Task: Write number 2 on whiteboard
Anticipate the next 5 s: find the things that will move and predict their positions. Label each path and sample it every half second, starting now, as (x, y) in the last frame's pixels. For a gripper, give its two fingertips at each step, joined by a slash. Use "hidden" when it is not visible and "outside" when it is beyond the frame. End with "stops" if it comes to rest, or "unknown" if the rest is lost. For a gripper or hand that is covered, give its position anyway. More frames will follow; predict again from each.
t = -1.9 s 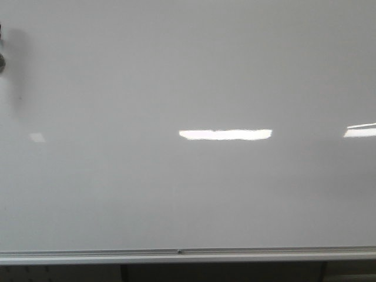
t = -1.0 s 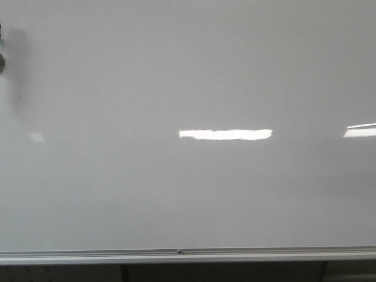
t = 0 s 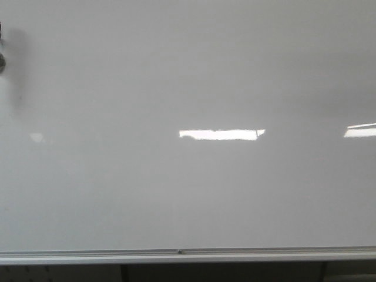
black whiteboard marker with taped magnet: (1, 57) (1, 57) (1, 57) (1, 57) (1, 57) hidden hidden (1, 57) hidden hidden (86, 16)
left gripper: outside outside outside outside outside (15, 45)/(13, 80) (16, 47)/(8, 80) (18, 50)/(3, 81) outside outside (85, 42)/(90, 29)

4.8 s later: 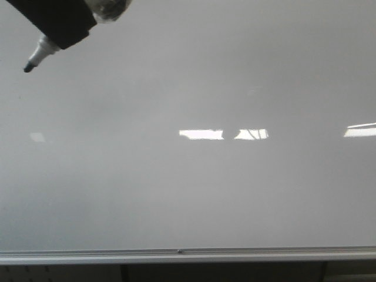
black whiteboard marker with taped magnet: (78, 16) (98, 16) (118, 17) (134, 18) (171, 22) (286, 28) (372, 27) (367, 26) (349, 23) (326, 29) (313, 57)
left gripper: (76, 41)/(82, 28) (97, 43)/(103, 30) (117, 45)/(123, 31) (134, 47)/(140, 33) (124, 35)/(124, 22) (68, 11)/(59, 2) (8, 7)/(2, 2) (12, 5)/(5, 2) (15, 3)/(8, 1) (16, 2)/(11, 1) outside
right gripper: outside outside outside outside outside outside outside outside outside (338, 25)/(339, 15) (326, 65)/(324, 43)

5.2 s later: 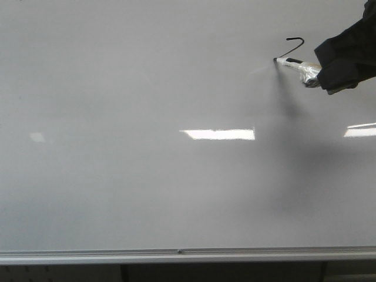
black whiteboard marker with taped magnet: (308, 69) (302, 74) (296, 79) (290, 82) (289, 77) (286, 79) hidden hidden hidden (4, 25) (3, 33)
left gripper: outside outside outside (211, 79)/(225, 55) (270, 135)/(280, 109) (267, 129)/(275, 106) outside outside outside (13, 37)/(5, 53) (13, 47)/(3, 61)
right gripper: (321, 82)/(318, 55) (338, 87)/(333, 58) (355, 93)/(348, 61) (368, 96)/(359, 62) (363, 91)/(354, 58) (363, 90)/(354, 58) outside outside outside outside outside

